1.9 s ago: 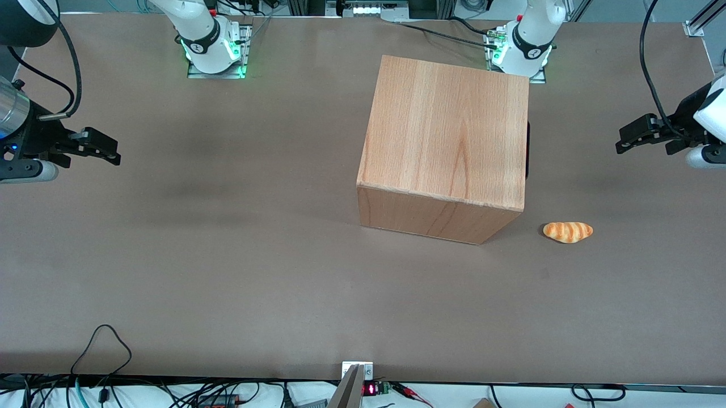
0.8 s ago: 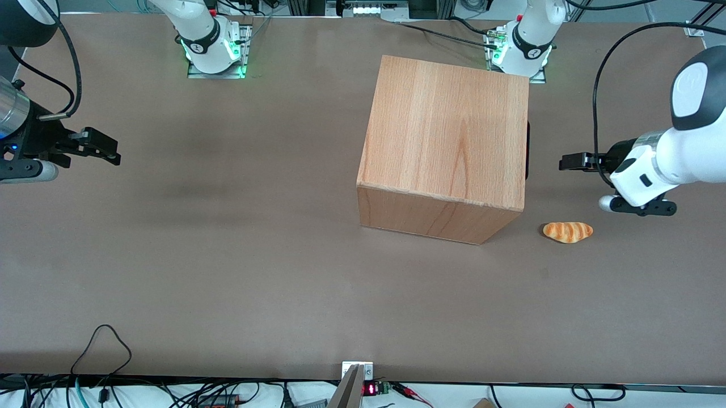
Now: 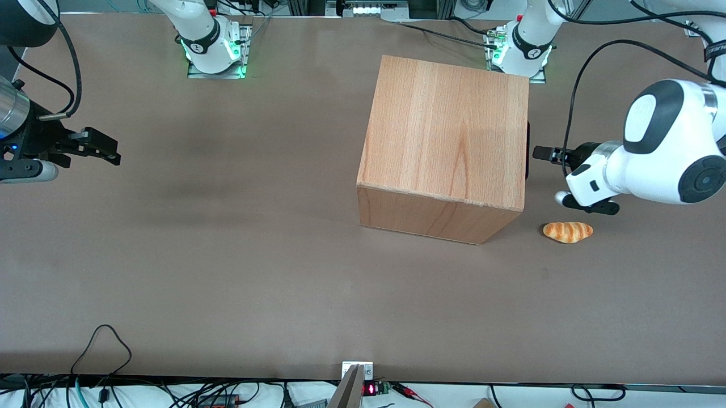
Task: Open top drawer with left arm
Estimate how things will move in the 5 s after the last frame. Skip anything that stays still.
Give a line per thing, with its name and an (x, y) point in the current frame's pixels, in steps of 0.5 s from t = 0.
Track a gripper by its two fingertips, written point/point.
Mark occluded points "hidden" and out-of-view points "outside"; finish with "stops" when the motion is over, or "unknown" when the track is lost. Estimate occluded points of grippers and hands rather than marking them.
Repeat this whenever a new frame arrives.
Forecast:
wooden drawer with black handle: (479, 160) (479, 160) (479, 160) (479, 160) (479, 160) (489, 161) (508, 162) (527, 164) (546, 166) (562, 168) (574, 169)
right gripper: (533, 155)/(535, 148) (529, 155)/(532, 148) (525, 154)/(528, 147) (525, 158)/(526, 152) (525, 163)/(526, 157) (536, 165)/(537, 160) (557, 169)/(558, 164) (578, 173)/(579, 168) (600, 177)/(601, 172) (619, 181)/(620, 176) (632, 184)/(633, 178)

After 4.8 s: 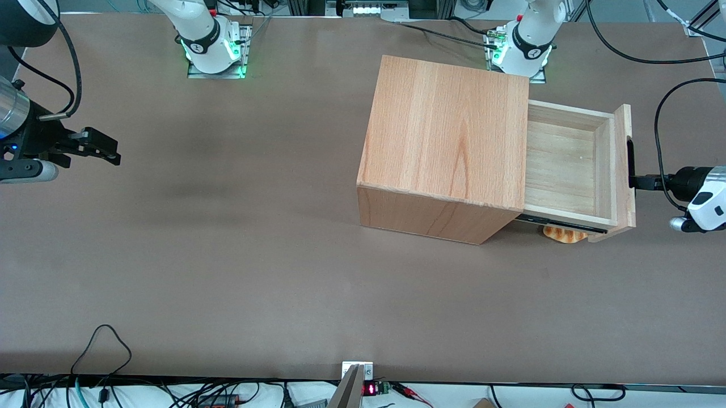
right gripper: (630, 184)/(631, 178) (635, 184)/(636, 179) (638, 185)/(639, 179) (638, 185)/(639, 178) (639, 185)/(640, 179) (642, 187)/(643, 181) (636, 185)/(637, 178) (634, 184)/(636, 177) (636, 185)/(640, 177) (644, 188)/(648, 179) (648, 190)/(652, 181)

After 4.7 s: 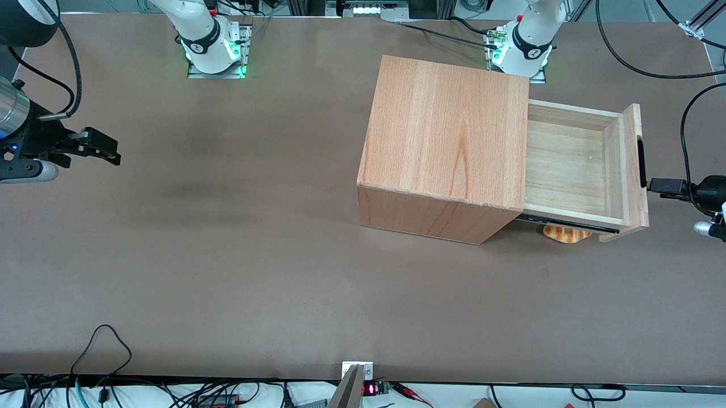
right gripper: (647, 189)/(651, 180) (649, 190)/(653, 181) (660, 190)/(663, 184) (671, 175)/(673, 168) (665, 161)/(668, 152) (640, 147)/(644, 137) (627, 134)/(632, 120) (618, 126)/(624, 109) (617, 137)/(622, 120) stops

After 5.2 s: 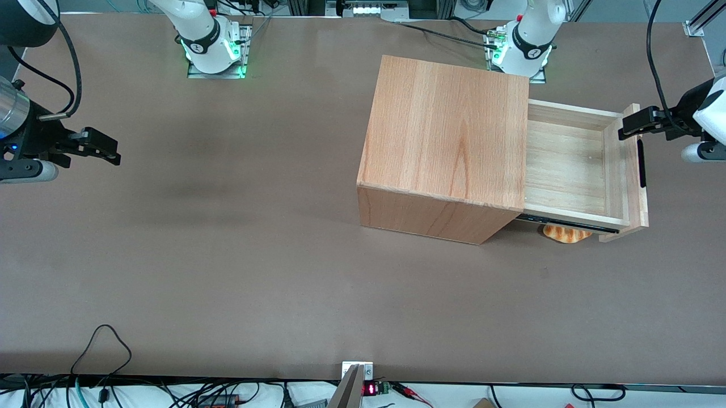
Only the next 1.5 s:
right gripper: (618, 137)/(623, 120) (615, 136)/(619, 119) (612, 130)/(615, 112) (609, 125)/(613, 107)

